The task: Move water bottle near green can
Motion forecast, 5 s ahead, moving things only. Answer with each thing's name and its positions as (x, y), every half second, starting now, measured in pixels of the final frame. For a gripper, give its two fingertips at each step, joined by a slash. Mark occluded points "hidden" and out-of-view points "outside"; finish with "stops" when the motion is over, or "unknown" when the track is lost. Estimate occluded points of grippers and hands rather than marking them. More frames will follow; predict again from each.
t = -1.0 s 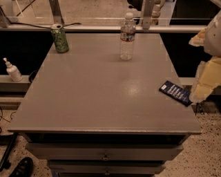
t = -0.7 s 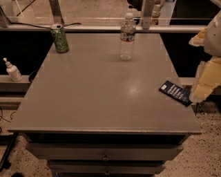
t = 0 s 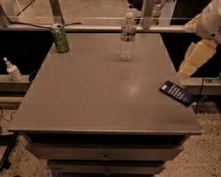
clear plastic water bottle: (128, 38) (128, 38) (128, 38) (128, 38) (128, 38) (128, 38) (128, 38) (128, 36) (126, 28) (124, 28) (122, 28)
robot gripper with yellow fingers: (180, 76)/(184, 28) (161, 59)/(172, 22) (146, 48)/(162, 23) (138, 46)/(151, 26) (130, 44)/(140, 29) (126, 45)/(134, 30) (119, 45)/(128, 30) (119, 40)/(124, 31) (116, 30)/(120, 24) (115, 30)/(118, 24) (113, 30)/(116, 24)

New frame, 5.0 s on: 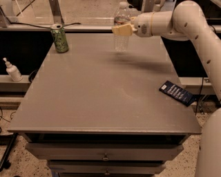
clear plastic water bottle: (122, 28) (105, 26) (87, 26) (72, 29) (68, 32) (68, 33) stops
robot gripper with yellow fingers: (113, 30)/(116, 24) (96, 27)/(99, 22) (78, 27)/(81, 22) (62, 30)/(67, 24) (59, 32)/(63, 26) (58, 34)/(63, 27) (58, 35)/(63, 27) (57, 36)/(63, 27) (55, 43)/(64, 27) (60, 41)/(68, 25) (79, 35)/(92, 18)

